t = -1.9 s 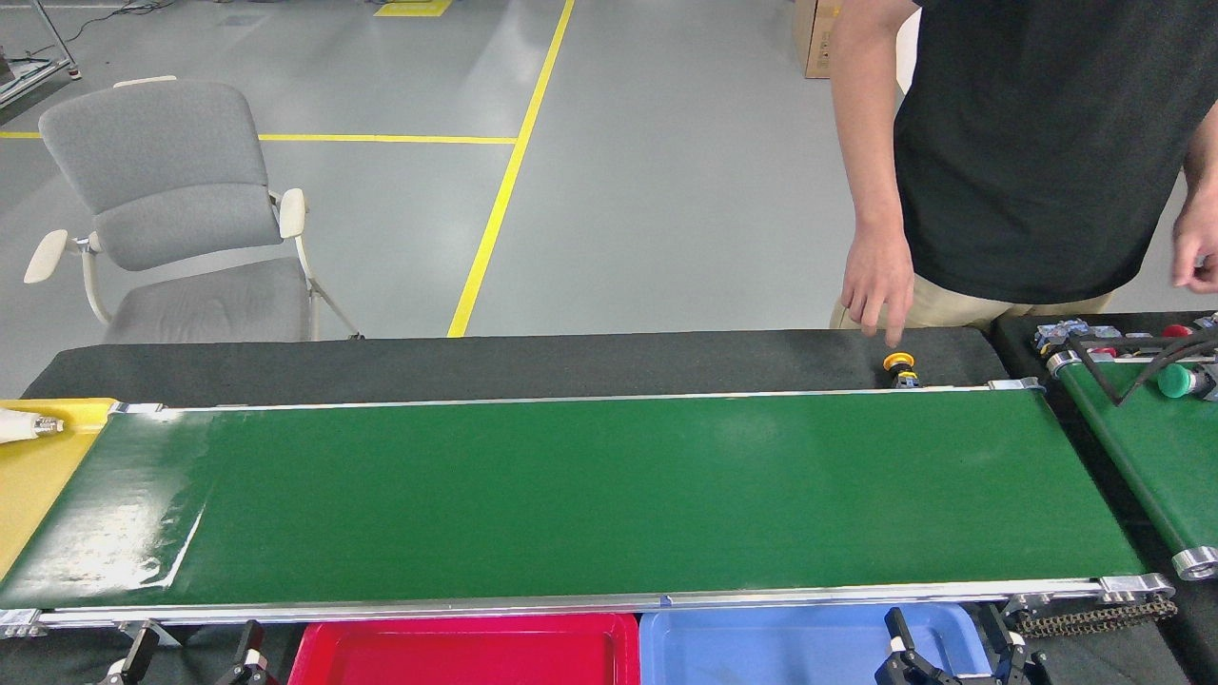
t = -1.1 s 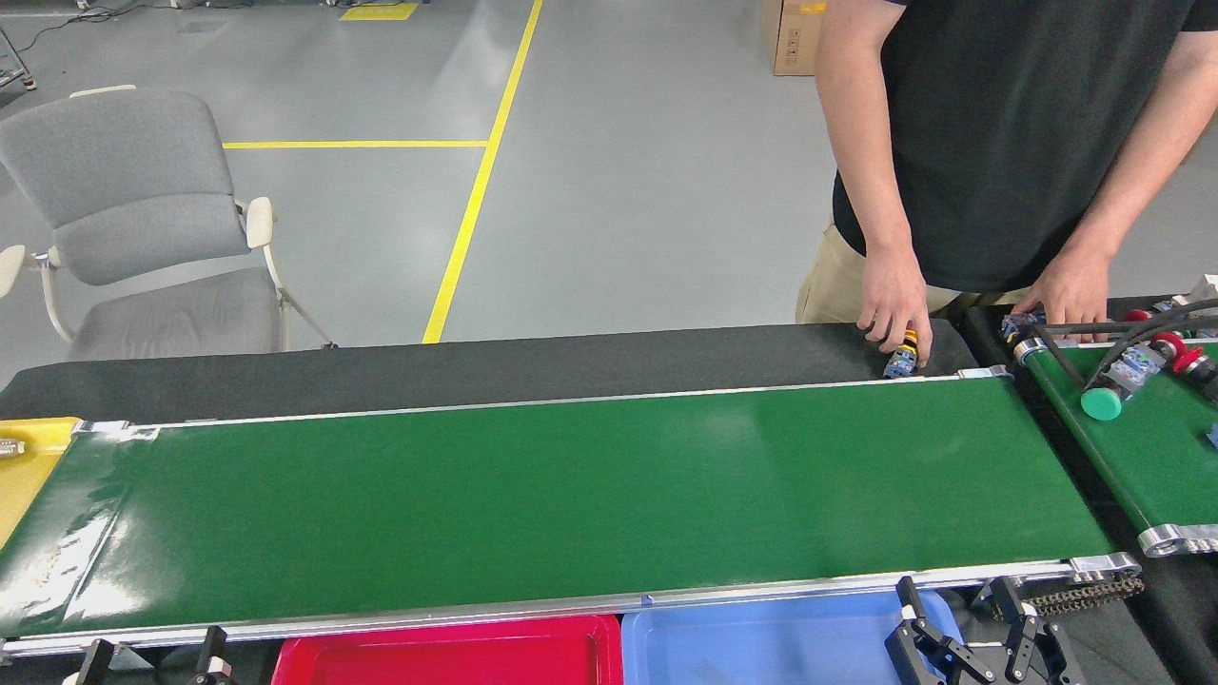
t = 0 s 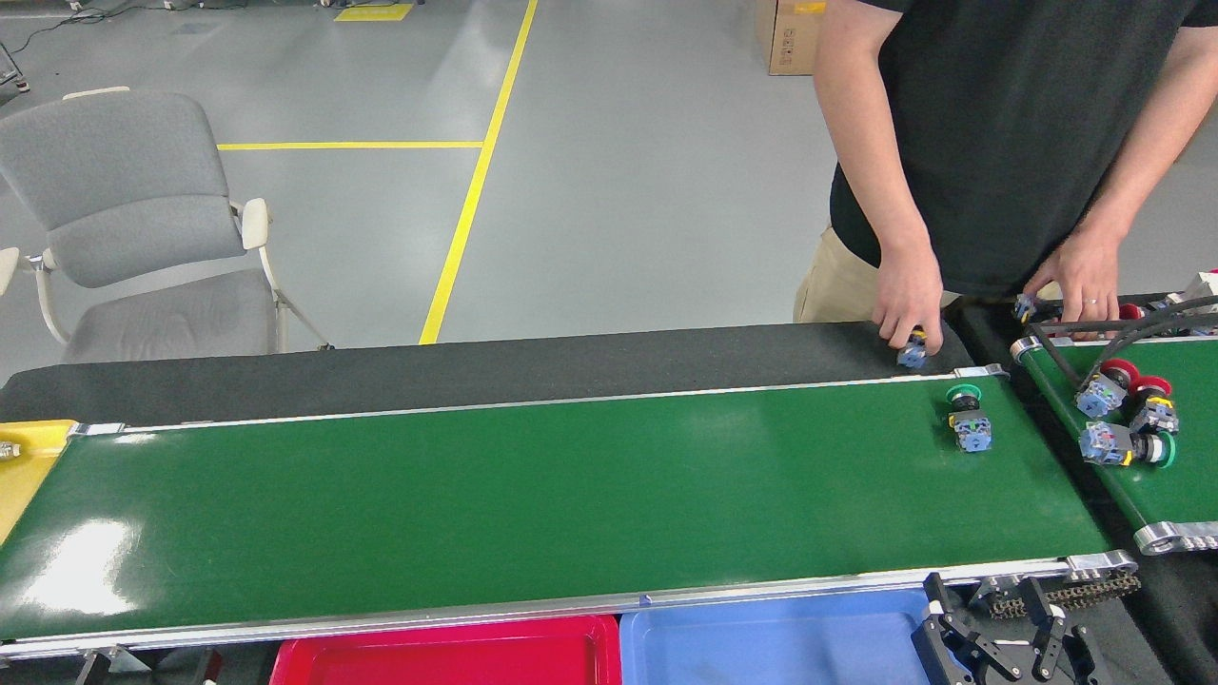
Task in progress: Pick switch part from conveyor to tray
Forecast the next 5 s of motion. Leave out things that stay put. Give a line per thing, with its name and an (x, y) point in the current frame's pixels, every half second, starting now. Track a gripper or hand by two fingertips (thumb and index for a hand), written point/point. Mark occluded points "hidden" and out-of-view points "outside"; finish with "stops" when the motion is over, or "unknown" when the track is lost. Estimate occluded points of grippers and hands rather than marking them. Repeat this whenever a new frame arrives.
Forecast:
green push-button switch: (969, 419) (936, 423) (897, 427) (860, 431) (825, 434) (793, 438) (745, 439) (700, 441) (652, 444) (583, 449) (541, 453)
green push-button switch: (1127, 447) (1026, 444) (985, 451) (951, 458) (921, 457) (875, 472) (768, 508) (681, 537) (628, 550) (556, 558) (508, 564)
red push-button switch: (1151, 405) (1120, 423) (1030, 436) (982, 443) (941, 440) (864, 440) (719, 473) (562, 545) (430, 658) hidden hidden
red push-button switch: (1106, 388) (1095, 402) (1024, 397) (981, 404) (954, 409) (925, 413) (888, 406) (851, 402) (804, 402) (735, 399) (695, 404)
yellow push-button switch: (913, 348) (1160, 389) (1193, 405) (1144, 412) (1080, 419) (1009, 431) (965, 434) (923, 437) (873, 437) (801, 433) (760, 436)
red push-button switch: hidden (1210, 354) (1185, 363) (1155, 377) (1139, 395) (1113, 419) (1052, 441) (998, 457) (947, 455) (876, 446) (834, 450)
red push-button switch: hidden hidden hidden hidden hidden (1120, 323) (1123, 360) (1121, 390) (1081, 404) (984, 416) (920, 431)
green push-button switch: hidden hidden hidden hidden hidden (1112, 304) (1137, 347) (1146, 380) (1108, 385) (1036, 397) (980, 440)
white circuit breaker: hidden hidden hidden hidden hidden hidden hidden hidden (1180, 375) (1096, 362) (1051, 369)
red push-button switch: hidden hidden hidden hidden hidden hidden hidden hidden hidden (1121, 269) (1203, 364)
hand on the left: (934, 350)/(898, 346) (1100, 300)/(1119, 299) (1105, 313)/(1085, 324) (1075, 323)/(1048, 336) (1075, 324)/(1046, 333) (1083, 319)/(1054, 316) (1053, 307)/(1029, 310) (1068, 303)/(1046, 313) (1119, 304)/(1096, 319) (1059, 273)/(1041, 287) (1093, 247)/(1076, 263)
hand on the right: (1026, 295)/(1068, 323) outside (1083, 291)/(1115, 323) (1067, 293)/(1107, 330) (1069, 287)/(1116, 327) (1090, 268)/(1132, 318) outside outside (1123, 274)/(1162, 295) (1109, 230)/(1135, 243) (1184, 229)/(1205, 238)
robot's left gripper: (112, 657)/(216, 655) (102, 661)/(207, 658) (107, 659)/(211, 657) (108, 651)/(212, 649) (110, 641)/(213, 639) (111, 644)/(213, 641) (105, 652)/(208, 649) (103, 653)/(206, 649) (101, 663)/(205, 659) (347, 590)/(420, 631) (421, 556)/(488, 605)
robot's right gripper: (1027, 585)/(938, 580) (1024, 573)/(937, 567) (1028, 519)/(946, 508) (997, 479)/(921, 469) (919, 437)/(906, 436) (897, 435)/(896, 435) (827, 438)/(826, 438) (529, 542)/(525, 545) (521, 544)/(450, 609) (884, 531)/(806, 529) (882, 468)/(805, 470)

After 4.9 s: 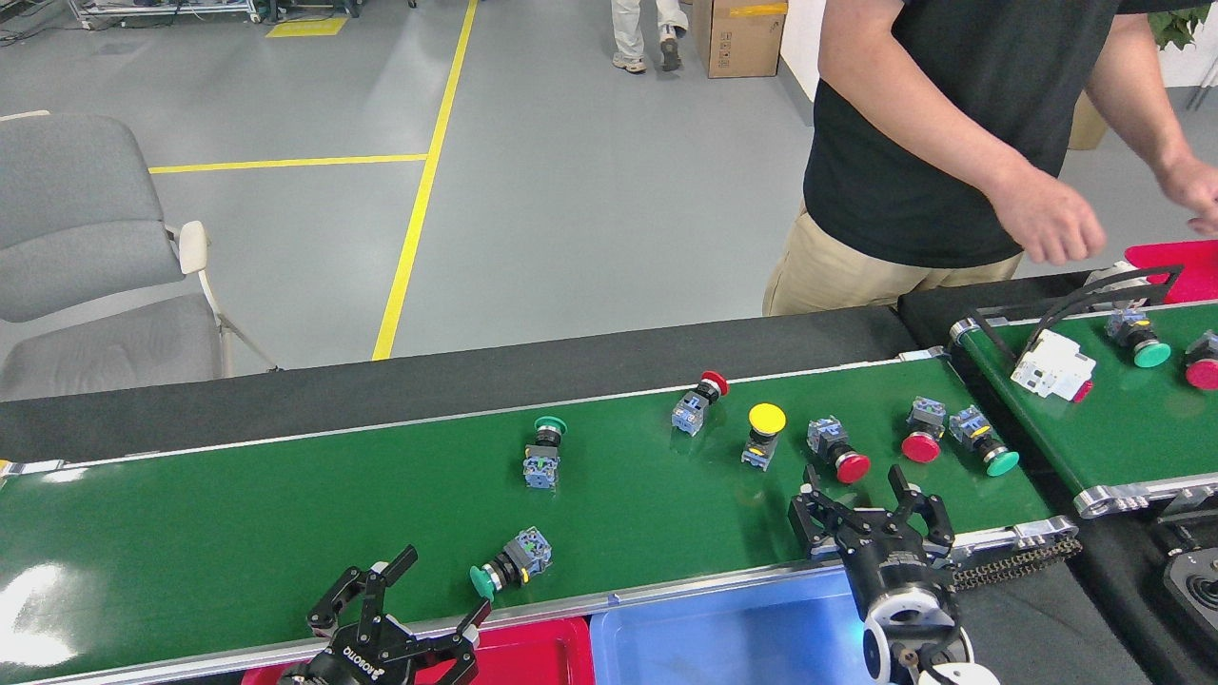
green push-button switch: (544, 453) (510, 457) (467, 462) (436, 465) (394, 471) (336, 482) (281, 492) (247, 495) hidden hidden hidden
green push-button switch: (512, 563) (470, 569) (461, 616) hidden (428, 683) hidden hidden hidden (419, 683) hidden (415, 683)
red push-button switch: (698, 403) (668, 407) (628, 413) (600, 416) (562, 422) (507, 429) (458, 436) (426, 440) (398, 441) (355, 447) (312, 452)
yellow push-button switch: (763, 436) (729, 441) (688, 447) (655, 452) (615, 458) (559, 465) (507, 471) (473, 476) (440, 479) (395, 486) (349, 493)
red push-button switch: (837, 449) (803, 458) (760, 460) (577, 599) hidden hidden hidden hidden hidden hidden hidden
red push-button switch: (923, 430) (892, 437) (855, 441) (827, 450) (788, 453) (734, 456) (684, 460) (651, 465) (612, 473) (568, 480) (525, 486)
green push-button switch: (982, 440) (957, 449) (918, 455) (892, 463) (853, 466) (799, 468) (747, 470) (688, 489) (547, 622) (490, 674) (489, 674)
white circuit breaker: (1052, 367) (1038, 387) (994, 401) (978, 421) (941, 424) (888, 424) (841, 425) (811, 431) (787, 440) (750, 447) (710, 451)
green push-button switch: (1136, 339) (1098, 346) (1066, 356) (1058, 376) (1031, 392) (967, 403) (911, 414) (883, 420) (861, 432) (824, 438) (784, 442)
red push-button switch: (1205, 362) (1192, 387) (1141, 392) (1108, 404) (1063, 417) (999, 434) (941, 448) (912, 455) (888, 467) (851, 474) (810, 479)
red push-button switch: hidden hidden (1205, 247) (1208, 364) (1177, 375) (1116, 376) (1061, 380) (1026, 399) (968, 433) (918, 448) (881, 453)
green push-button switch: hidden hidden (1127, 249) (1176, 326) (1135, 330) (1081, 333) (1038, 337) (1028, 350) (1004, 386) (966, 397) (926, 399)
white circuit breaker: hidden hidden hidden hidden hidden hidden (1119, 336) (1086, 346) (1078, 370) (1060, 387) (1016, 406)
hand on the left: (1096, 242)/(1079, 257) (1065, 300)/(1044, 315) (1148, 233)/(1120, 245) (1068, 254)/(1048, 268) (941, 277)/(923, 283) (849, 216)/(835, 224) (776, 167)/(765, 177) outside outside outside outside
hand on the right: (1195, 223)/(1216, 230) (1081, 290)/(1109, 305) (1197, 237)/(1215, 248) (1129, 254)/(1186, 278) (1201, 225)/(1208, 247) (1129, 257)/(1148, 275) (1072, 283)/(1101, 298) (1079, 290)/(1108, 302) (1104, 298)/(1135, 309) stops
robot's left gripper: (420, 558)/(487, 607) (459, 558)/(480, 570) (474, 608)/(484, 615) (360, 662)/outside outside (207, 538)/(290, 543) (248, 502)/(303, 501) (263, 513)/(269, 513) (259, 660)/outside outside (164, 602)/(257, 614)
robot's right gripper: (891, 473)/(813, 473) (799, 458)/(789, 459) (757, 463)/(755, 463) (592, 590)/(538, 666) (752, 542)/(683, 578) (879, 496)/(800, 501) (745, 460)/(729, 463) (673, 482)/(663, 487) (542, 625)/outside (809, 566)/(734, 586) (879, 500)/(798, 504)

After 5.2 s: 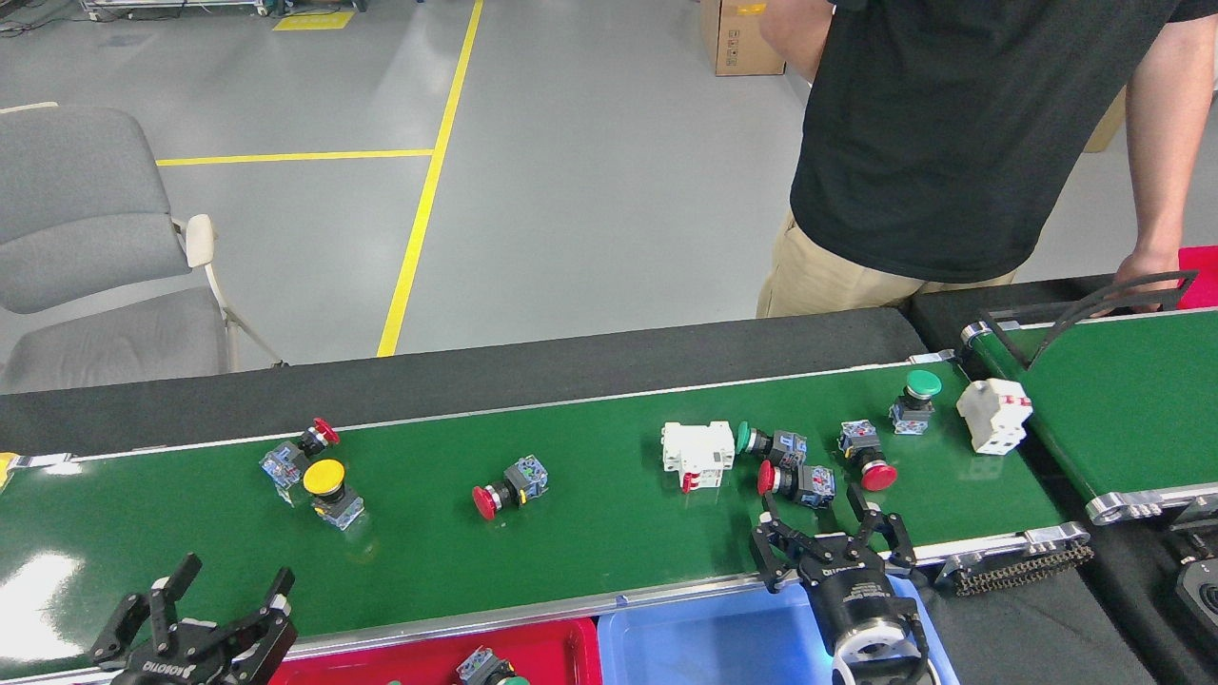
red push-button switch: (299, 453) (257, 456) (218, 460) (184, 459) (149, 460) (109, 462) (87, 454) (70, 451) hidden hidden hidden
yellow push-button switch: (333, 495) (289, 498) (257, 508) (278, 563) (337, 634) (343, 683) (342, 681) (341, 679) hidden hidden hidden
red push-button switch: (510, 487) (468, 492) (427, 497) (388, 499) (349, 502) (306, 506) (276, 502) (227, 510) (190, 534) (211, 561) hidden
green push-button switch: (491, 674) (492, 670) (494, 668) (499, 668) (515, 665) (526, 664) (533, 660) (525, 659) (510, 663) stops
white circuit breaker: (697, 453) (657, 457) (618, 460) (583, 465) (547, 470) (506, 475) (475, 476) (427, 481) (369, 493) (324, 499) (283, 505)
green push-button switch: (771, 443) (730, 447) (694, 447) (668, 453) (633, 459) (593, 463) (562, 465) (513, 470) (457, 478) (413, 486) (372, 492)
red push-button switch: (795, 481) (755, 480) (696, 486) (576, 564) (471, 662) (471, 664) (479, 660) (472, 659) (455, 663) stops
red push-button switch: (868, 455) (826, 458) (790, 461) (759, 466) (725, 474) (684, 478) (658, 477) (595, 499) (518, 540) hidden hidden
green push-button switch: (913, 401) (876, 407) (840, 411) (810, 418) (778, 423) (739, 427) (709, 432) (662, 435) (606, 438) (565, 444) (526, 450)
white circuit breaker: (993, 415) (948, 421) (911, 426) (881, 432) (850, 440) (813, 446) (783, 451) (735, 452) (680, 453) (639, 459) (600, 465)
hand on the right: (1109, 297)/(1142, 310) (1109, 297)/(1142, 310) (1109, 297)/(1142, 310) (1121, 302)/(1154, 315) (1135, 305)/(1167, 319) (1137, 306)/(1170, 321) (1149, 315)/(1184, 330) (1136, 309)/(1169, 324) (1107, 295)/(1139, 308) stops
robot's left gripper: (210, 558)/(294, 573) (243, 515)/(318, 524) (268, 507)/(280, 507) (299, 558)/(336, 576) (294, 646)/outside (110, 655)/(209, 662) (148, 528)/(231, 541) (185, 510)/(257, 521) (160, 525)/(226, 529) (213, 537)/(230, 541) outside
robot's right gripper: (845, 489)/(768, 497) (772, 466)/(718, 476) (728, 461)/(719, 463) (557, 567)/(494, 635) (638, 566)/(568, 619) (824, 543)/(743, 554) (690, 473)/(644, 485) (644, 483)/(642, 483) (504, 627)/outside (679, 515)/(608, 562) (917, 581)/(840, 588)

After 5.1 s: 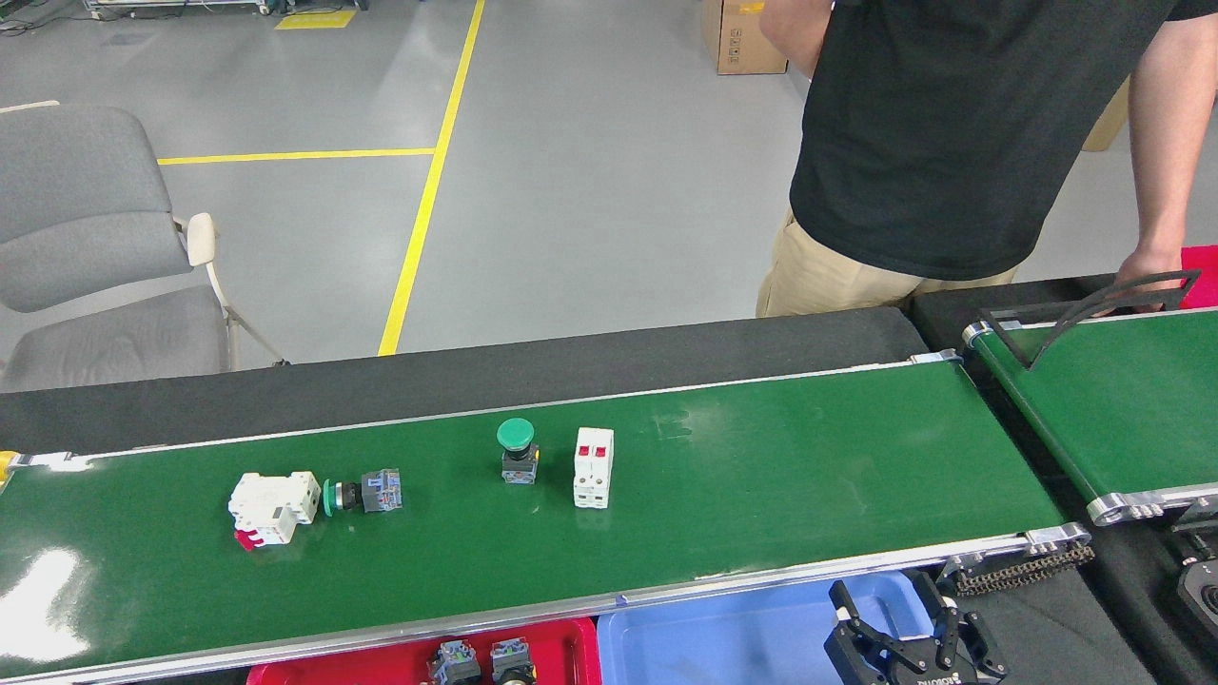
green push-button switch: (512, 668) (513, 668) (494, 673) (480, 675) (478, 675) (486, 673) (500, 670) stops
white circuit breaker: (274, 506) (224, 515) (145, 541) (72, 565) (30, 570) (166, 582) (391, 601) (610, 633) (711, 674) stops
green push-button switch: (363, 493) (315, 501) (239, 523) (173, 542) (123, 554) (140, 558) (190, 559) (151, 575) (99, 584) (66, 579) (27, 588)
red push-button switch: (455, 670) (456, 676) (437, 680) (423, 682) (421, 683) (430, 682) (444, 680) stops
green push-button switch: (518, 451) (473, 457) (402, 473) (339, 487) (293, 497) (263, 498) (241, 495) (189, 507) (140, 516) (110, 512) (54, 526)
white circuit breaker: (592, 466) (548, 474) (480, 485) (420, 497) (374, 507) (342, 509) (319, 508) (268, 519) (221, 527) (188, 525) (133, 536)
hand on the right: (1111, 297)/(1144, 310) (1110, 296)/(1142, 310) (1069, 281)/(1101, 294) (1042, 272)/(1073, 285) (1033, 270)/(1063, 284) (1049, 276)/(1079, 289) (1076, 284)/(1106, 297) (1067, 279)/(1099, 292) (1068, 280)/(1100, 294) (1040, 275)/(1070, 288) (859, 225)/(881, 232)
robot's left gripper: outside outside (32, 644)/(134, 632) outside/(85, 596) (4, 588)/(46, 578) (32, 564)/(46, 561) (363, 611)/(374, 617) (607, 659)/(625, 679) (643, 636)/outside (128, 641)/(228, 640) (59, 621)/(156, 615)
robot's right gripper: (918, 583)/(841, 589) (916, 582)/(839, 590) (913, 559)/(836, 566) (910, 548)/(834, 557) (903, 551)/(826, 560) (901, 553)/(825, 562) (901, 516)/(825, 525) (948, 517)/(868, 533) (955, 524)/(871, 539) (960, 533)/(876, 547) (956, 534)/(872, 548)

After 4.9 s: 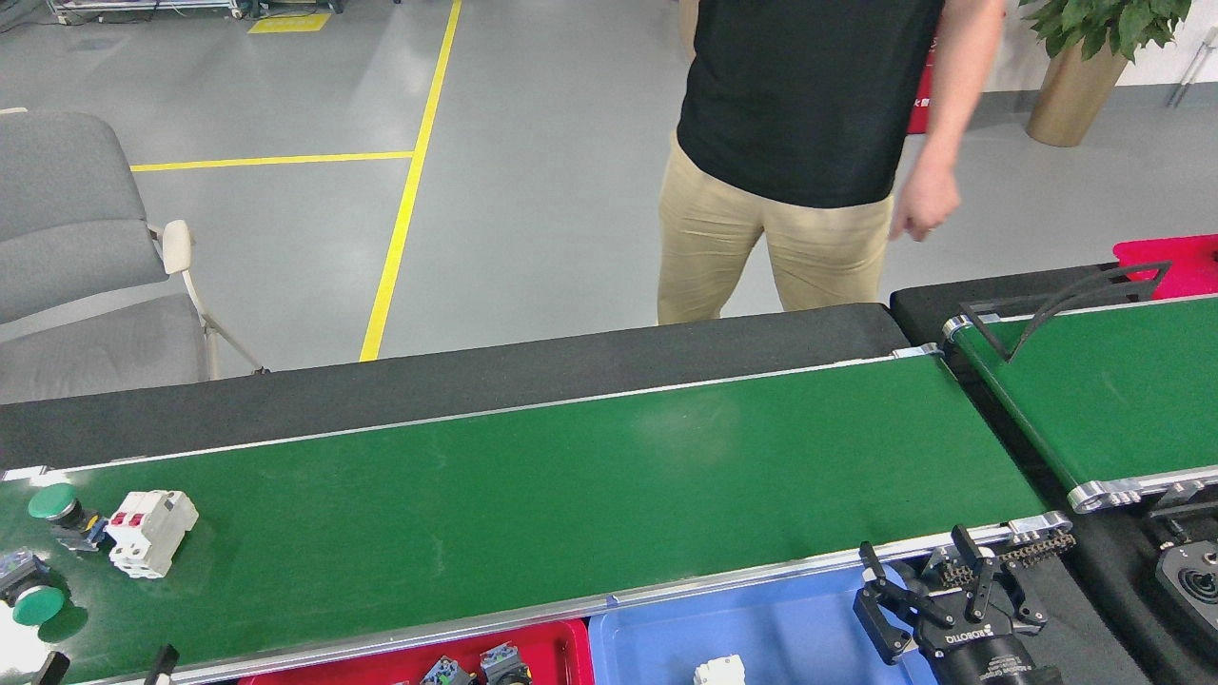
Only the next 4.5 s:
green push-button switch: hidden hidden hidden hidden hidden hidden (403, 683) (429, 679) (452, 673) (444, 675)
red push-button switch: hidden hidden hidden hidden hidden hidden hidden (2, 464) (40, 437) (299, 290)
green push-button switch: (504, 670) (496, 672) (485, 674) (493, 672) (490, 673) (501, 671) (511, 669) (541, 662) (565, 657) (557, 660)
white circuit breaker: (719, 679) (711, 677) (702, 676) (710, 677) (708, 677) (720, 680) (729, 681) (758, 683) hidden (771, 683)
green push-button switch: (27, 588) hidden hidden hidden hidden hidden hidden hidden hidden (297, 202)
red push-button switch: (447, 677) (439, 679) (428, 681) (436, 681) (433, 681) (444, 679) (453, 676) (487, 668) (511, 661) (503, 663)
green push-button switch: (70, 519) (11, 544) hidden hidden hidden hidden hidden hidden hidden hidden
white circuit breaker: (150, 531) (86, 548) (33, 563) (117, 531) (543, 618) (678, 650) (672, 651) (701, 652) (723, 656) (716, 655)
hand on the left: outside outside outside outside outside outside outside outside (80, 137)/(70, 160) (271, 162)/(261, 220)
hand on the right: (894, 234)/(917, 240) (758, 202)/(777, 214) (557, 271)/(570, 283) (431, 323)/(445, 338) (388, 281)/(406, 292) (358, 232)/(374, 242) (341, 212)/(356, 222) (202, 304)/(216, 319) (86, 408)/(73, 431) (302, 260)/(288, 309)
robot's left gripper: (71, 649)/(170, 645) outside/(96, 584) (55, 561)/(80, 556) (175, 531)/(184, 531) (620, 631)/(657, 664) (514, 592)/(595, 623) outside outside (182, 620)/(276, 624) (125, 642)/(225, 638)
robot's right gripper: (956, 534)/(872, 548) (944, 533)/(861, 549) (940, 533)/(857, 549) (938, 533)/(856, 550) (940, 527)/(858, 538) (940, 532)/(858, 543) (926, 532)/(845, 546) (908, 533)/(828, 548) (927, 578)/(844, 587) (928, 578)/(844, 587)

